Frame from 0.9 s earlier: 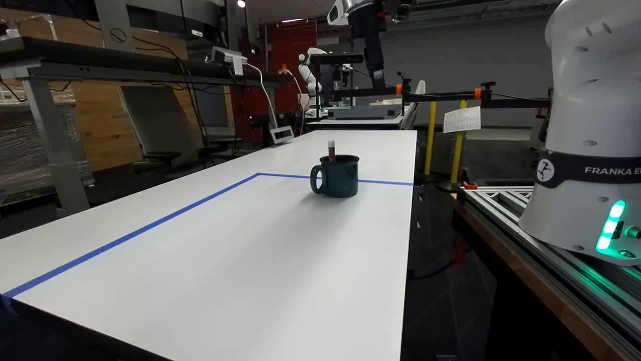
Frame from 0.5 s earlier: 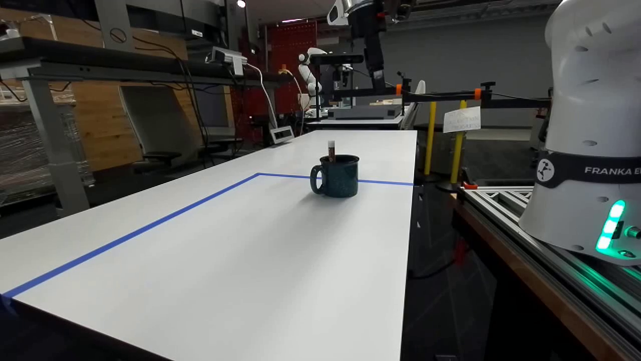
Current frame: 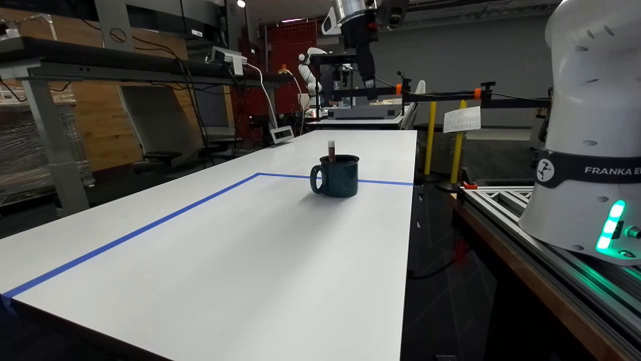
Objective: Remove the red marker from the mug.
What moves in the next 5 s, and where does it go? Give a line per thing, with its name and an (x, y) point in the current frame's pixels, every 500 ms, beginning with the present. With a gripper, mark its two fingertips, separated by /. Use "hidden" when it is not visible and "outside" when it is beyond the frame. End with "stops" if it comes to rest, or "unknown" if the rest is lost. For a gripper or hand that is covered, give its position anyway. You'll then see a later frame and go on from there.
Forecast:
red marker: (334, 166) (334, 166) (334, 166) (334, 166) (334, 166) (335, 166) (335, 162) (333, 142) (320, 117) (300, 129) (286, 148)
gripper: (373, 100)/(373, 100) (352, 115)/(347, 118) (340, 130)/(329, 136) (338, 137)/(325, 144) (338, 140)/(326, 147) (337, 146)/(331, 149) (334, 144)/(330, 145) (333, 125)/(330, 126) (325, 101)/(320, 100) (304, 113)/(299, 111) (291, 135)/(285, 134)

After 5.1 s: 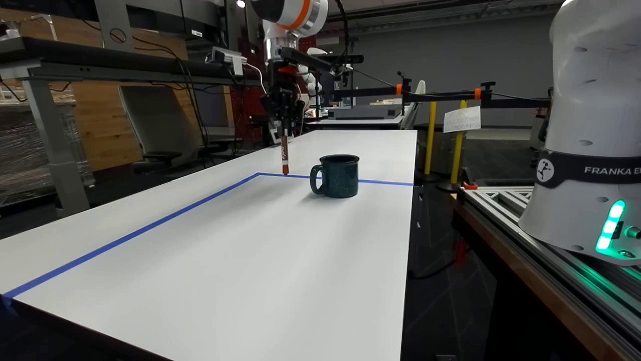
red marker: (284, 150) (272, 150) (268, 154) (267, 166) (271, 175) (282, 175) (286, 178) stops
gripper: (290, 137)/(284, 136) (278, 141)/(272, 141) (274, 147)/(268, 148) (275, 159)/(269, 160) (285, 167)/(279, 168) (297, 170)/(292, 171) (302, 177)/(297, 178) (304, 181)/(299, 183) (302, 179)/(293, 182) (301, 161)/(281, 168) (303, 135)/(286, 142)

